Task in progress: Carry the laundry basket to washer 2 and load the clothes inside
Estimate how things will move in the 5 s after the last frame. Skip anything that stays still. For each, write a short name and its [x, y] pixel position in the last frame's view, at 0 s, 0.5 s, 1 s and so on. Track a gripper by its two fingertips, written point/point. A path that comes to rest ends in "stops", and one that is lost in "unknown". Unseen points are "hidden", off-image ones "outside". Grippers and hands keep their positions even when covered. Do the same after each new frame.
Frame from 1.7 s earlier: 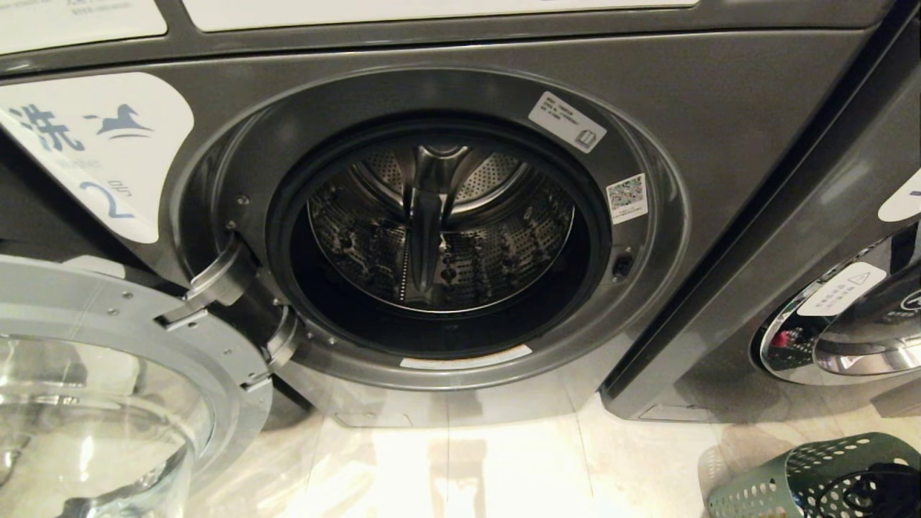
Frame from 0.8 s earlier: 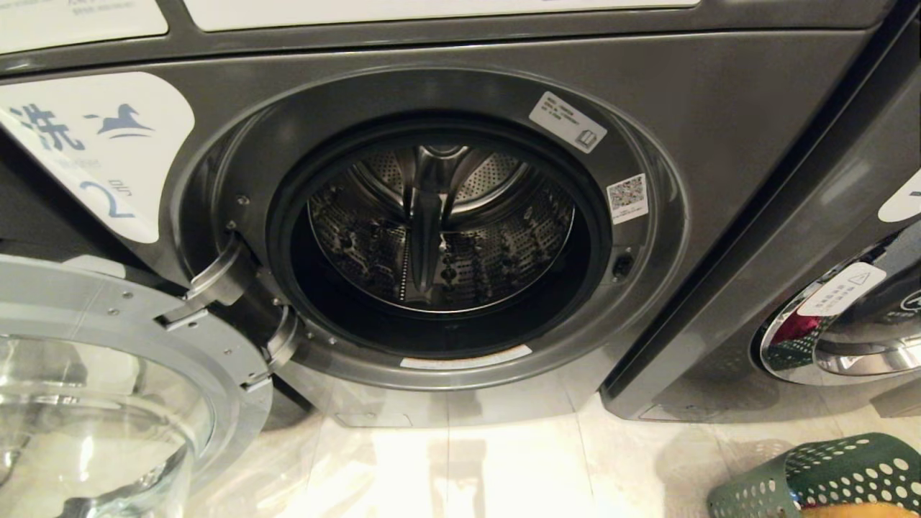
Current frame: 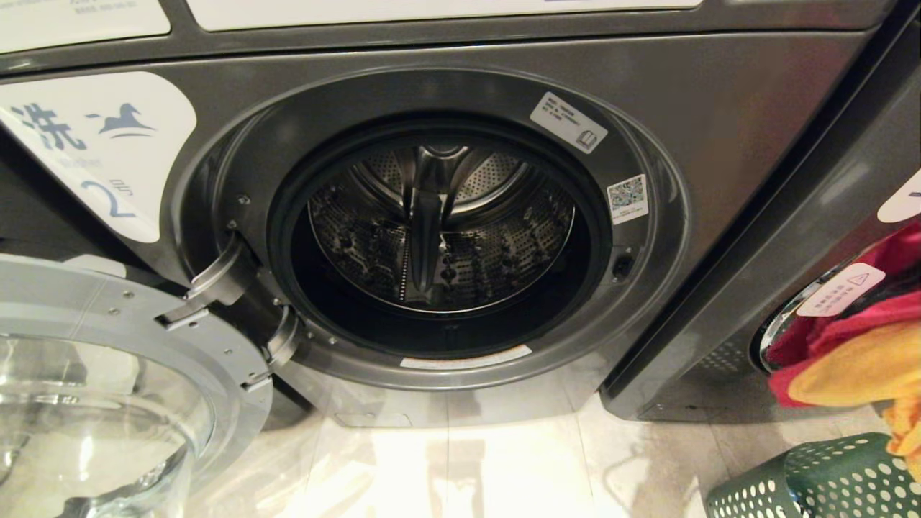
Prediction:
yellow garment: [871, 386] [827, 448] [732, 419] [570, 378] [495, 371] [455, 354] [442, 319] [446, 278] [438, 264] [439, 285] [434, 303]
pink-red garment: [855, 347] [787, 380] [694, 351] [548, 330] [484, 331] [458, 331] [452, 323] [457, 310] [455, 297] [457, 312] [455, 325]
robot's right gripper: outside outside [862, 258]/[866, 249] [600, 255]/[606, 247] [504, 261]/[511, 255] [456, 263]/[463, 257] [461, 216]/[467, 212] [469, 163]/[475, 160] [457, 145]/[464, 141] [444, 148]/[469, 134] [423, 203]/[470, 170]

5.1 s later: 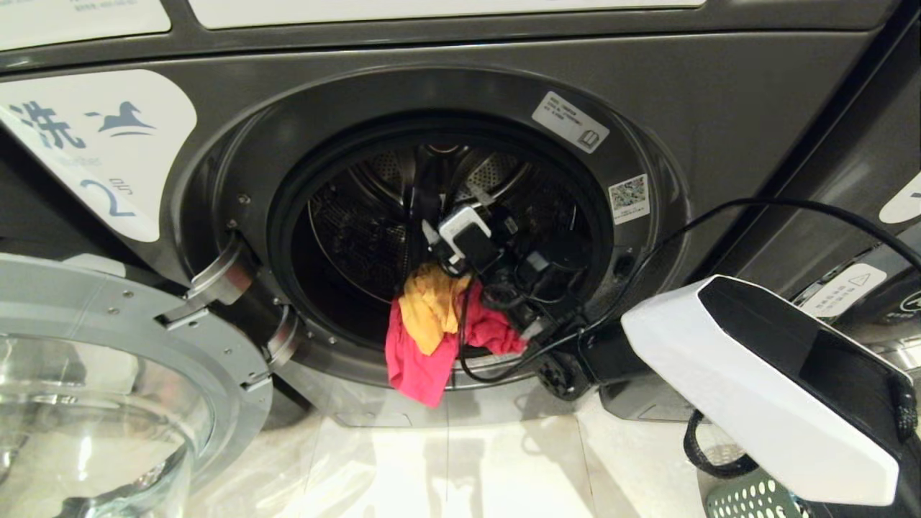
robot's right gripper: [424, 219]/[470, 184] [452, 320]/[496, 268] [587, 470]/[627, 389] outside/[859, 503] [903, 511]/outside outside outside outside outside outside outside

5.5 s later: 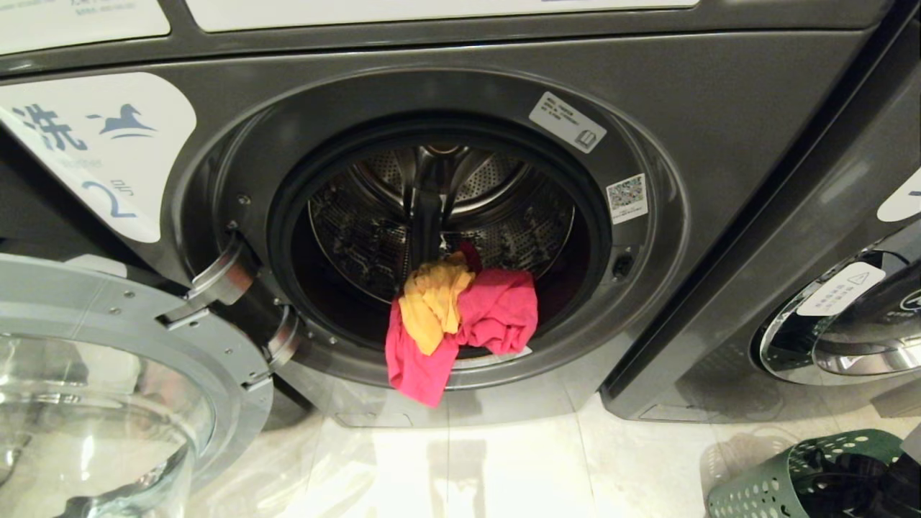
yellow garment: [433, 302] [433, 302] [433, 302] [433, 302] [433, 302] [433, 302] [433, 302] [433, 302] [430, 286] [428, 273] [427, 272]
pink-red garment: [459, 325] [459, 325] [459, 325] [459, 325] [459, 325] [459, 325] [459, 325] [459, 325] [459, 314] [458, 303] [458, 302]
robot's right gripper: [751, 498]/outside [766, 490]/[821, 517] outside outside outside outside outside outside outside outside outside

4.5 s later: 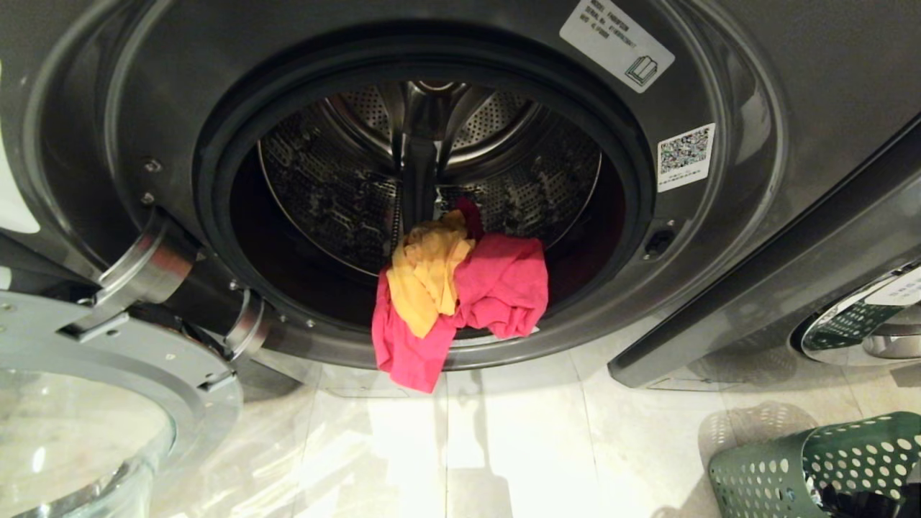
green perforated laundry basket: [825, 473] [822, 472] [822, 472] [822, 472] [821, 472] [821, 473] [815, 470] [811, 468] stops
robot's right gripper: outside outside outside outside outside [754, 474]/[800, 504] [727, 454]/[772, 485] [727, 454]/[764, 489] [739, 468]/[775, 504] [737, 461]/[768, 495] [715, 445]/[743, 476]

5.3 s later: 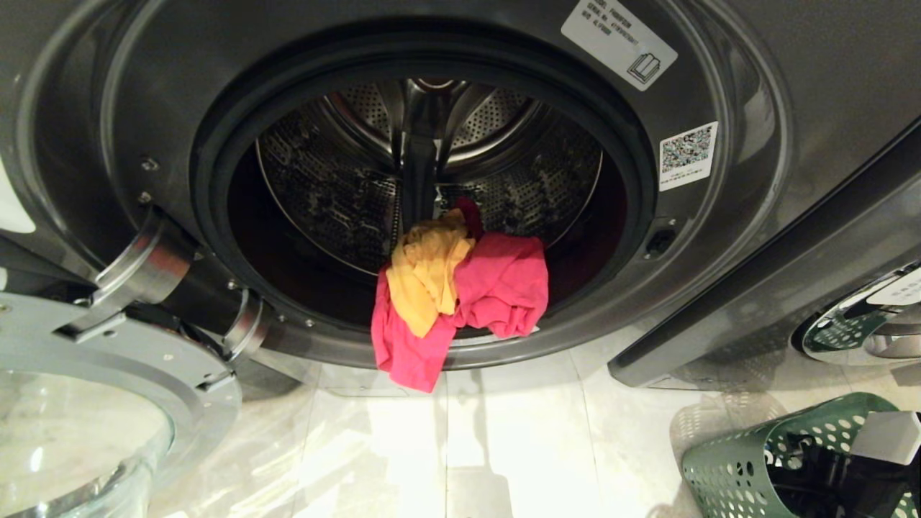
robot's right gripper: [705, 447]/[735, 477] [703, 452]/[740, 485] [705, 454]/[743, 487] [720, 464]/[744, 484] [733, 478]/[734, 479] [759, 475]/[761, 476] outside outside outside outside outside

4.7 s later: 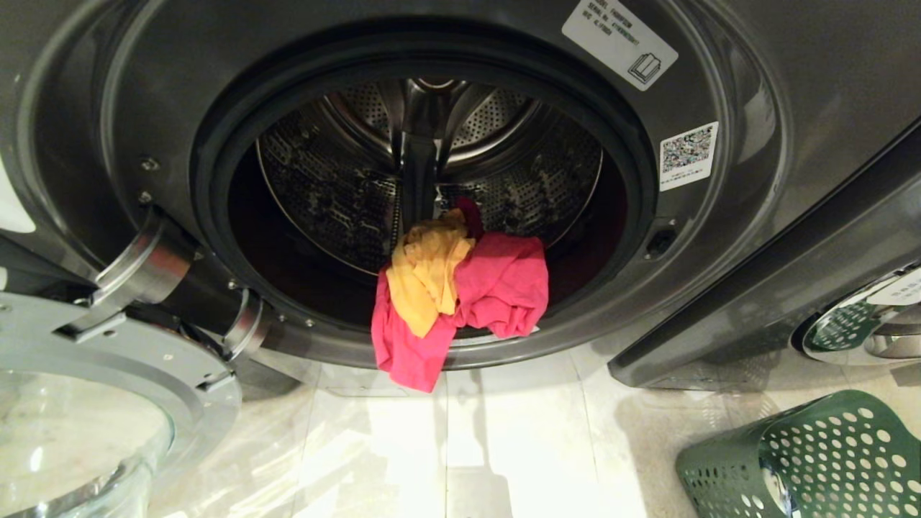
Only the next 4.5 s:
robot's right gripper: outside outside outside outside outside outside outside/[797, 498] outside/[769, 493] [733, 502]/[777, 487] [728, 495]/[777, 487]

